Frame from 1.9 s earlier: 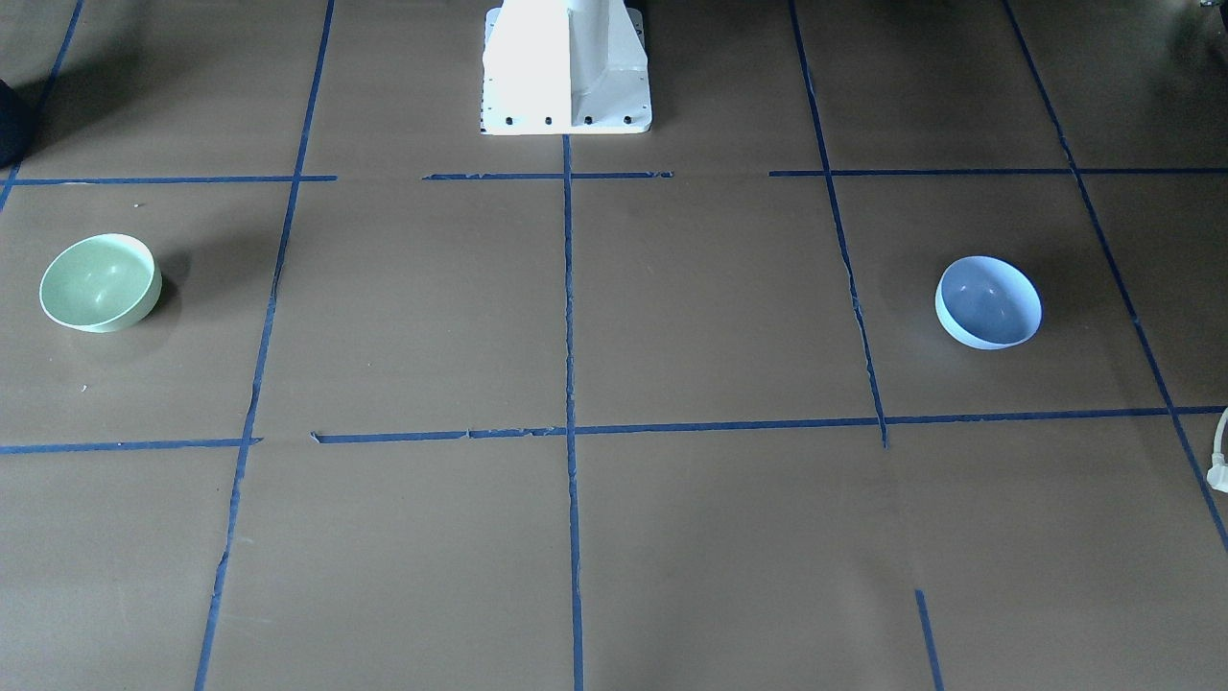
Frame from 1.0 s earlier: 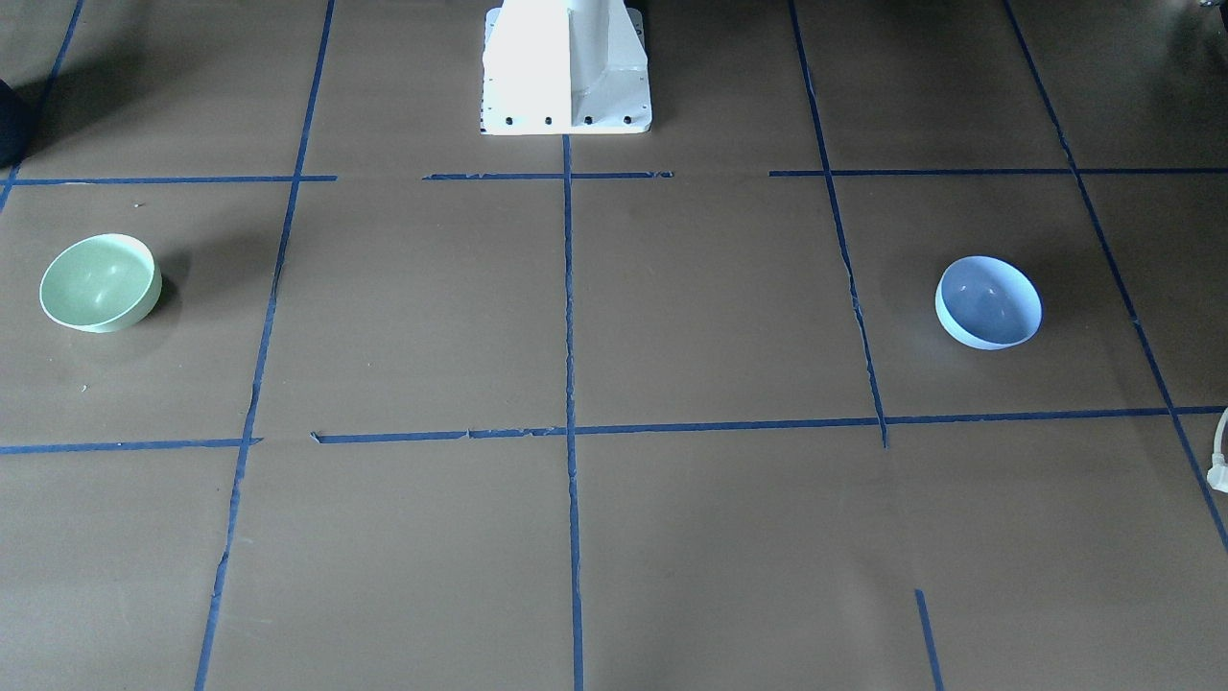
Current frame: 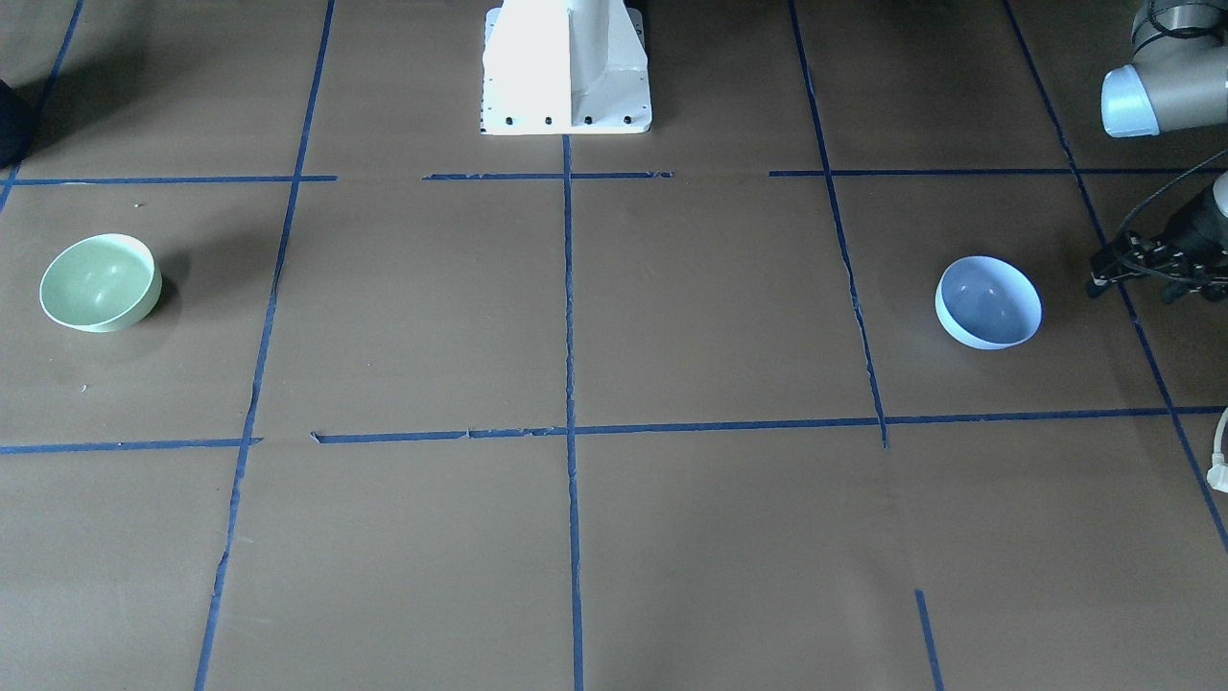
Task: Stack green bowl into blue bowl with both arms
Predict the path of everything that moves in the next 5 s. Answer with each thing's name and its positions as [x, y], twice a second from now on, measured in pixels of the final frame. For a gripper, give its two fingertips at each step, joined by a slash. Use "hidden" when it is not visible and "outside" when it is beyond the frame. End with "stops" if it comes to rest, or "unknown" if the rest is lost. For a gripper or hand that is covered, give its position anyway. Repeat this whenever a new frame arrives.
blue bowl: [988, 303] [975, 302] [963, 301] [950, 299] [744, 309] [623, 308] [574, 301] stops
robot's left gripper: [1160, 298]/[1091, 292] [1069, 304]/[1008, 299] [1033, 303]/[998, 300] [986, 304]/[983, 303] [799, 316]/[796, 316] [639, 297]/[636, 297] [622, 294]/[619, 294] [622, 289]/[611, 290] [750, 286]/[684, 280] [1113, 311]/[1034, 292] outside

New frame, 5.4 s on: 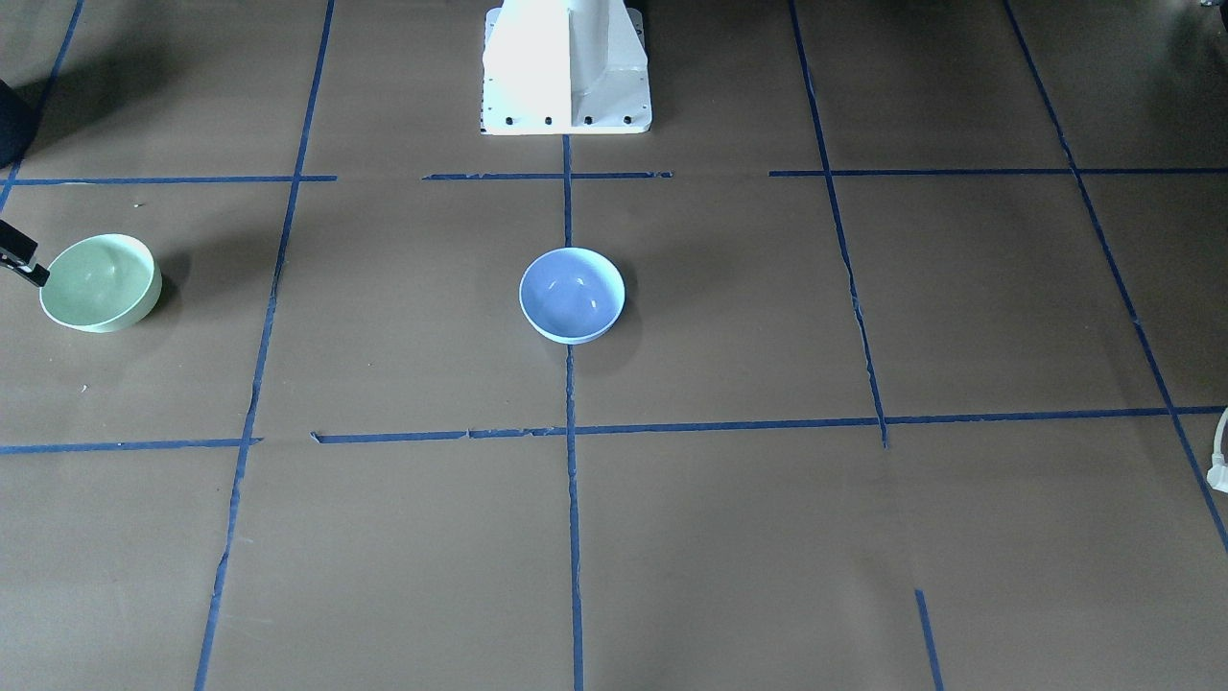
green bowl: [100, 284] [100, 284] [104, 285] [160, 292] [320, 282] [481, 272] [562, 270] [566, 277] [570, 284] stops
robot's right gripper: [46, 280]/outside [71, 282]/[16, 287] [73, 288]/[51, 290] [124, 295]/[121, 296] [344, 301]/[342, 301] [493, 270]/[490, 270] [524, 270]/[521, 270] [525, 279]/[521, 278] [540, 285]/[506, 280] [392, 334]/[313, 332] [18, 343]/outside

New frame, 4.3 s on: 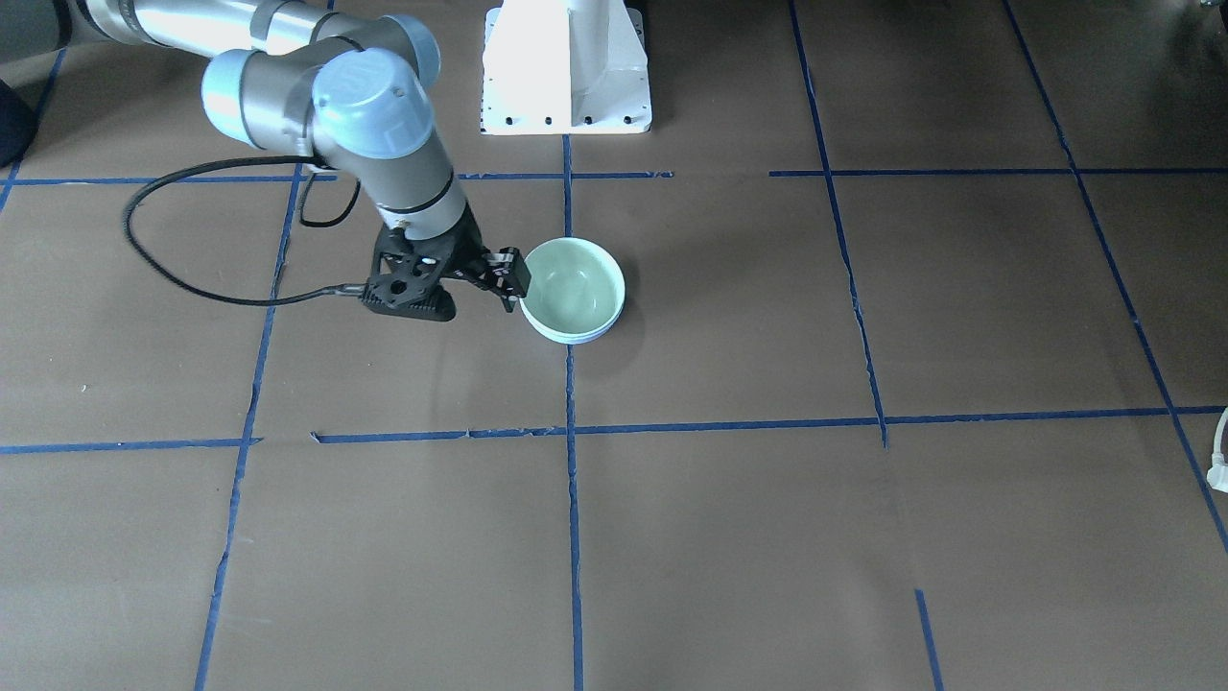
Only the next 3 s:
robot's right gripper: [509, 304]/[450, 297] [194, 355]/[106, 365] outside outside stops

